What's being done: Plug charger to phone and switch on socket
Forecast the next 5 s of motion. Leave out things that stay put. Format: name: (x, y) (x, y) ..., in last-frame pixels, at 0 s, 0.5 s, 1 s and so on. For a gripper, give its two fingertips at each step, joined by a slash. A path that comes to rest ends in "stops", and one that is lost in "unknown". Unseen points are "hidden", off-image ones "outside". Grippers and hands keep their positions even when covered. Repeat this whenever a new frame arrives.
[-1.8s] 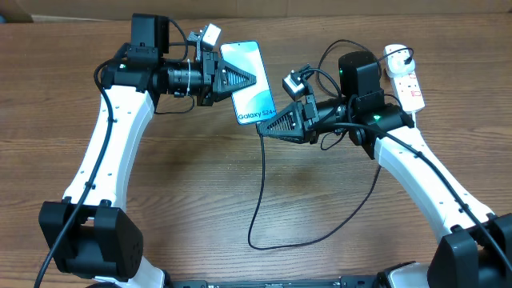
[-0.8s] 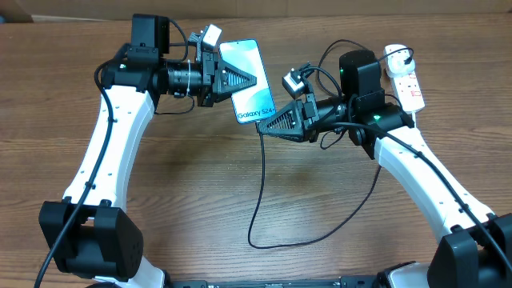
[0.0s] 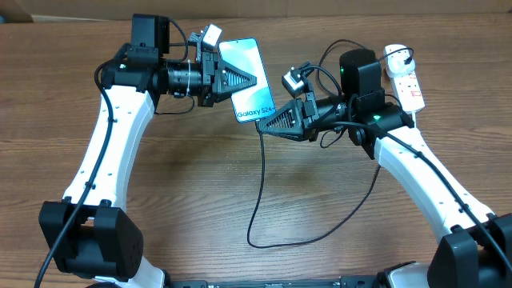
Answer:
Galaxy smartphone with blue screen: (247, 80) (247, 80) (256, 88) (247, 81) (244, 85) (243, 90) (250, 100) (252, 107) (252, 110) stops
black charger cable plug: (258, 126) (258, 126) (266, 136) (259, 127) (255, 128) (252, 131) (257, 136) (258, 141) stops
robot's left gripper: (255, 84)/(255, 84) (255, 84)/(255, 84) (265, 91)/(265, 91) (256, 84)/(256, 84) (240, 82)/(240, 82) (250, 94)/(250, 94) (255, 101)/(255, 101) (259, 110)/(259, 110) (255, 112)/(255, 112) (253, 112)/(254, 110) (248, 114)/(261, 105)
robot's right gripper: (262, 127)/(262, 127) (261, 126)/(261, 127) (261, 119)/(261, 120) stops

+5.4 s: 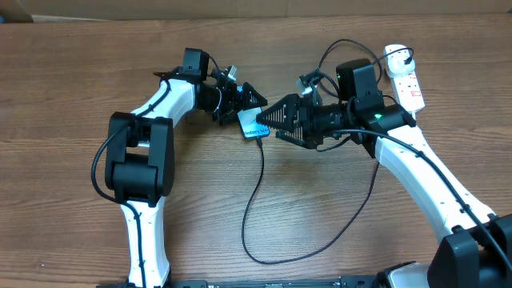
robot's left gripper: (245, 117)/(264, 104) (236, 117)/(259, 101) (215, 123)/(243, 107) (177, 119)/(211, 103) (133, 126)/(172, 106) stops
robot's right gripper: (261, 121)/(278, 134) (274, 128)/(301, 142) (286, 131)/(317, 145) (289, 136)/(320, 149) (291, 145)/(324, 158) (291, 145)/(324, 159) (291, 146)/(324, 160) (316, 109)/(349, 125) (380, 82)/(411, 107) (418, 60)/(452, 87) (430, 63)/(459, 92)

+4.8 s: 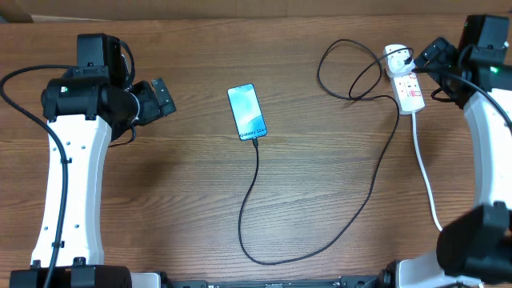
robot's right gripper: (428, 59)/(459, 88) (453, 60)/(478, 90) (428, 69)/(456, 91) (427, 72)/(456, 93) (420, 75)/(451, 92) (419, 73)/(450, 90) (416, 78)/(446, 95) (417, 76)/(447, 92) (416, 75)/(446, 93) stops

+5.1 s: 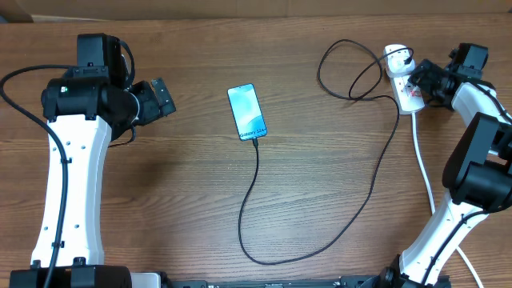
robot's right gripper: (414, 75)/(442, 93) (414, 76)/(442, 93) (413, 77)/(440, 95) (406, 80)/(434, 98) (454, 45)/(488, 74) (450, 104)/(488, 136) (418, 159)/(454, 188) (416, 160)/(451, 190) (417, 160)/(452, 190) (404, 155)/(448, 166) (376, 160)/(422, 149)

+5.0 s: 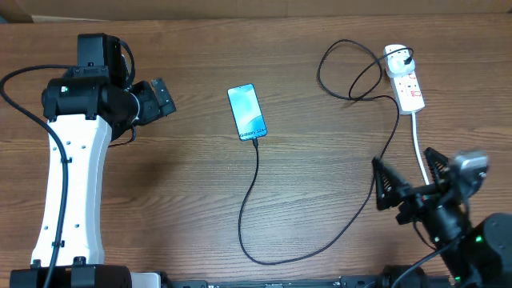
robot's right gripper: (376, 160)/(422, 149) (362, 165)/(410, 145) (360, 166)/(407, 148) (363, 162)/(410, 148) (365, 161)/(412, 148) (362, 162)/(409, 149) (356, 166)/(398, 157) (362, 164)/(403, 158) stops

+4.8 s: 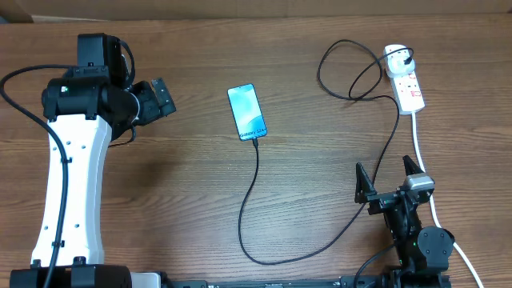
robot's left gripper: (130, 123)/(170, 104) (130, 123)/(170, 104) (130, 123)/(170, 104) (130, 135)/(170, 115) (128, 157)/(169, 137) (133, 162)/(176, 154) (141, 175)/(184, 176) (151, 171)/(193, 179) (151, 172)/(193, 181) (146, 171)/(189, 179) (123, 169)/(170, 169)

